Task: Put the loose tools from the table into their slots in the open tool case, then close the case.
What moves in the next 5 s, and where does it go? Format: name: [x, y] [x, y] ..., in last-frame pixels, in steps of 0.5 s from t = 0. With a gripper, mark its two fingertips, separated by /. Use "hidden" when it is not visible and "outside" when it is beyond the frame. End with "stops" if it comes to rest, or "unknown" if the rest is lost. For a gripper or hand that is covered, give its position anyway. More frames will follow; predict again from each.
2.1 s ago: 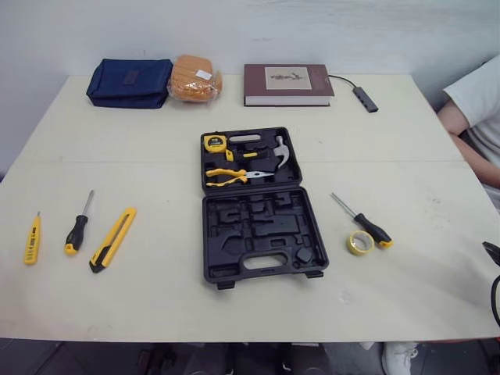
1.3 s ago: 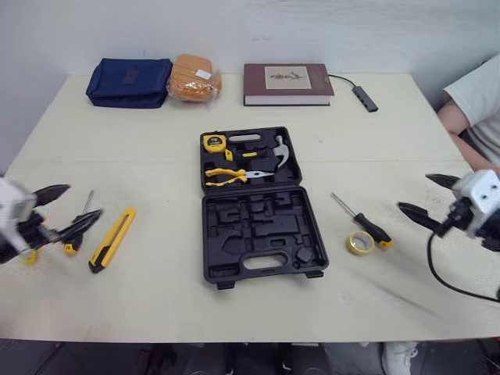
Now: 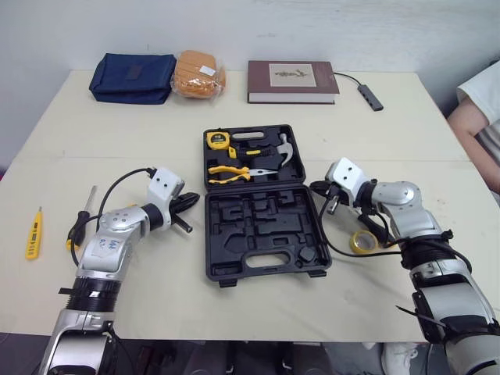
black plastic tool case: [262, 204] [257, 211] [251, 218] [248, 225] [246, 233] [242, 234] [239, 236] [235, 237] [237, 237] [239, 237] [242, 236]
black and yellow screwdriver: [80, 223] [80, 223] [79, 223] [80, 222] [81, 221] [78, 224] [73, 228] [65, 233] [68, 232] [71, 229] [120, 216]
black and yellow screwdriver: [370, 224] [369, 224] [368, 224] [370, 225] [372, 225] [368, 223] [364, 222] [358, 220] [360, 221] [363, 222] [367, 223]
yellow voltage tester pen: [34, 235] [33, 236] [32, 237] [33, 235] [34, 234] [32, 237] [25, 243] [18, 250] [20, 248] [24, 244] [28, 240]
left gripper: [198, 195]/[200, 198] [199, 198]/[200, 202] [200, 201]/[200, 205] [172, 197]/[175, 204] [145, 194]/[151, 203] [0, 173]/[5, 192] outside outside [16, 232]/[51, 238] [51, 233]/[86, 232] [109, 217]/[132, 219]
right gripper: [310, 184]/[310, 188] [305, 193]/[305, 197] [299, 201]/[299, 205] [315, 202]/[314, 210] [331, 204]/[328, 214] [442, 195]/[420, 227] [498, 208]/[487, 236] [457, 192]/[439, 223] [373, 166]/[352, 206] [328, 177]/[318, 226] [328, 180]/[318, 229]

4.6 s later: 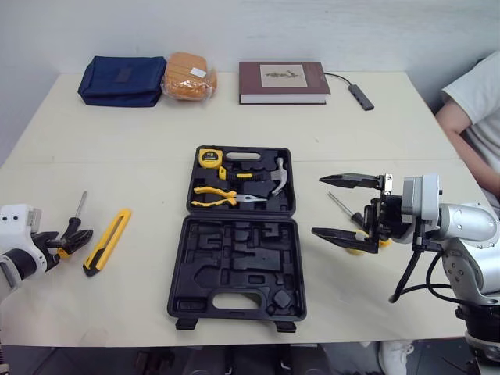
black and yellow screwdriver: [72, 229] [132, 212] [192, 196] [225, 203] [236, 222] [233, 223] [233, 224] [232, 228] stops
yellow voltage tester pen: [25, 244] [29, 240] [33, 235] [35, 234] [35, 234] [35, 233] [36, 232] [35, 234] [36, 233] [37, 232] [45, 237]
left gripper: [58, 233]/[93, 231] [122, 213]/[142, 216] [187, 194]/[191, 201] [218, 199]/[217, 208] [225, 217]/[224, 227] [224, 218]/[222, 228] [225, 217]/[223, 232] [235, 215]/[233, 242] [242, 215]/[244, 224] [243, 221]/[243, 226] [241, 226]/[241, 230]
right gripper: [319, 180]/[312, 230] [330, 180]/[320, 229] [341, 180]/[328, 227] [345, 187]/[331, 231] [345, 195]/[331, 238] [345, 189]/[329, 232] [345, 187]/[327, 230] [345, 188]/[327, 231] [345, 190]/[327, 233] [345, 196]/[327, 237] [346, 197]/[328, 237]

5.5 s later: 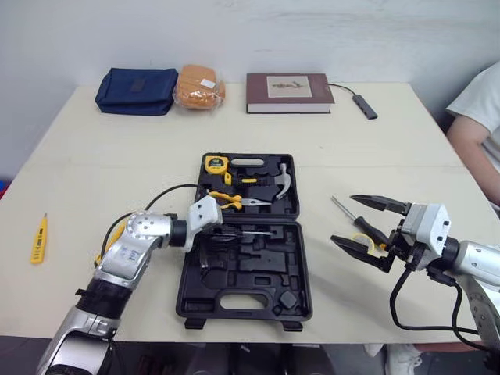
black and yellow screwdriver: [367, 227] [370, 228] [369, 227] [364, 225] [364, 224] [370, 227] [370, 227] [370, 227] [370, 227] [371, 221] [372, 215]
yellow voltage tester pen: [39, 240] [38, 238] [36, 239] [30, 246] [30, 246] [37, 238] stops
left gripper: [242, 230]/[242, 235] [95, 226]/[119, 237] outside outside [72, 199]/[104, 218] [203, 190]/[218, 230] [239, 203]/[247, 250] [241, 206]/[250, 253] [241, 205]/[250, 252] [249, 213]/[254, 263] [257, 220]/[259, 273]
right gripper: [350, 197]/[330, 237] [433, 212]/[403, 245] outside outside outside [417, 218]/[392, 245] [399, 222]/[379, 247] [397, 223]/[378, 248] [405, 229]/[385, 252] [397, 225]/[383, 242] [390, 222]/[380, 232]

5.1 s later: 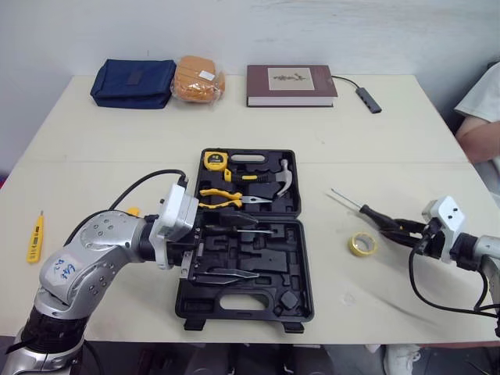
black plastic tool case: [246, 240] [245, 240] [242, 240] [240, 240] [240, 240] [239, 240] [237, 240] stops
black and yellow screwdriver: [229, 230] [228, 230] [225, 231] [222, 231] [222, 231] [221, 231] [220, 231] [220, 231] [218, 232] stops
black and yellow screwdriver: [373, 214] [320, 207] [261, 230] [249, 240] [253, 242] stops
yellow voltage tester pen: [37, 238] [34, 239] [29, 242] [25, 245] [25, 245] [24, 246] [23, 248] [23, 248] [22, 249] [20, 251] [18, 252]
left gripper: [259, 222]/[259, 275] [221, 224]/[224, 275] [186, 241]/[190, 287] [176, 248]/[181, 293] [175, 247]/[181, 292] [178, 245]/[185, 290] [184, 242]/[191, 288] [185, 241]/[192, 285] [186, 240]/[193, 283] [184, 241]/[192, 283] [171, 233]/[187, 272]
right gripper: [388, 221]/[380, 230] [341, 208]/[335, 224] [282, 227]/[281, 242] [267, 234]/[267, 248] [268, 237]/[269, 249] [268, 228]/[269, 249] [268, 216]/[267, 248] [255, 230]/[255, 245] [245, 239]/[245, 244] [241, 240]/[241, 245] [277, 210]/[277, 217]

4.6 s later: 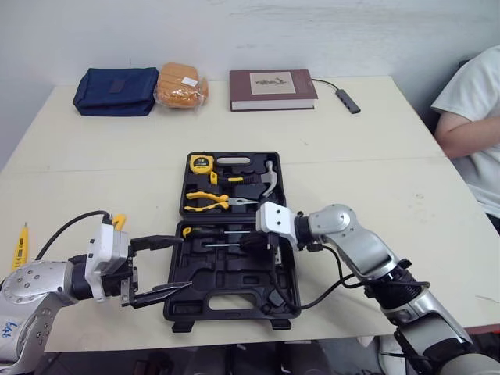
yellow voltage tester pen: [20, 251] [18, 252] [18, 252] [18, 252] [19, 251] [22, 249] [23, 246] [21, 248] [50, 200] [163, 203] [219, 243]
left gripper: [184, 241]/[192, 283] [138, 233]/[159, 267] [6, 232]/[48, 245] outside outside [2, 234]/[20, 233] [9, 240]/[47, 233] [14, 247]/[36, 244] [43, 202]/[58, 203] [152, 201]/[162, 211] [215, 236]/[216, 252]
right gripper: [240, 240]/[240, 245] [309, 207]/[303, 219] [434, 192]/[405, 226] outside [482, 197]/[467, 222] [399, 150]/[367, 187] [329, 165]/[314, 214] [314, 170]/[303, 222] [317, 173]/[308, 224] [325, 186]/[318, 234] [331, 196]/[325, 243]

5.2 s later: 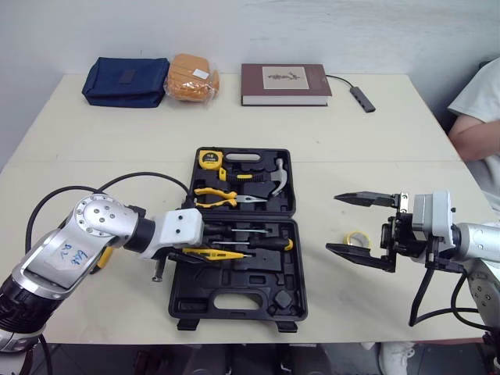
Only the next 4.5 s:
left gripper: [216, 246]/[214, 262] [220, 245]/[219, 262] [222, 244]/[219, 259] [223, 241]/[220, 260] [229, 231]/[222, 263] [212, 241]/[209, 251] [214, 249]/[213, 255] [184, 236]/[189, 245] [144, 218]/[157, 232] [112, 204]/[131, 221]
right gripper: [334, 198]/[326, 245] [330, 200]/[323, 248] [329, 202]/[322, 249] [328, 203]/[320, 250] [327, 208]/[319, 255] [326, 210]/[319, 257] [326, 211]/[319, 256] [364, 207]/[349, 249] [410, 203]/[386, 241] [448, 199]/[416, 234]

